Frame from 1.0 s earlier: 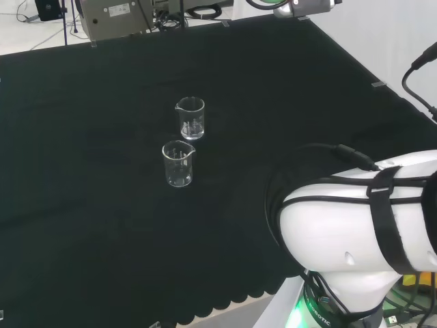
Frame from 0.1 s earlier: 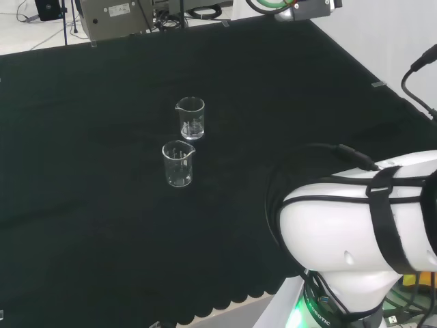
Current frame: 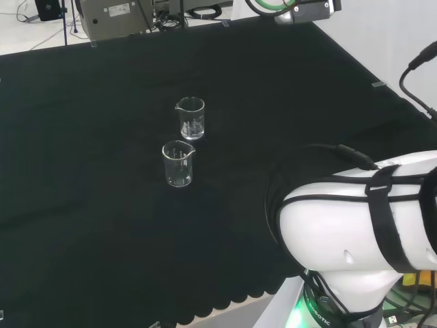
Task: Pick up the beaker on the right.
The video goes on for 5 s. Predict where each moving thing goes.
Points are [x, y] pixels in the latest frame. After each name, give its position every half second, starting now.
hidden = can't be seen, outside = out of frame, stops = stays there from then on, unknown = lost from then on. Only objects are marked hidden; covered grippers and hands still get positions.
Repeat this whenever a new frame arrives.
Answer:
robot's hand: outside outside [224, 23] [217, 54] [211, 74] [205, 92] [202, 98] [195, 99] [195, 109] [192, 110] [190, 110]

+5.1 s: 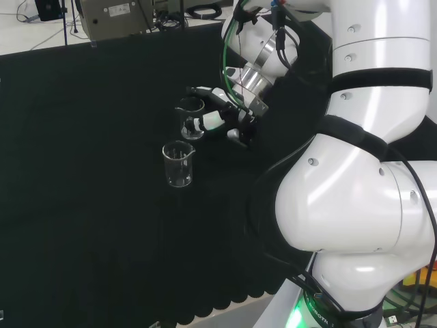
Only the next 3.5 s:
glass beaker with clear liquid: [191, 118] [191, 118] [191, 118] [193, 117] [197, 113] [202, 88] [217, 92] [232, 100]
robot's hand: [189, 111] [185, 112] [184, 112] [183, 115] [187, 112] [192, 84] [210, 93] [225, 103]

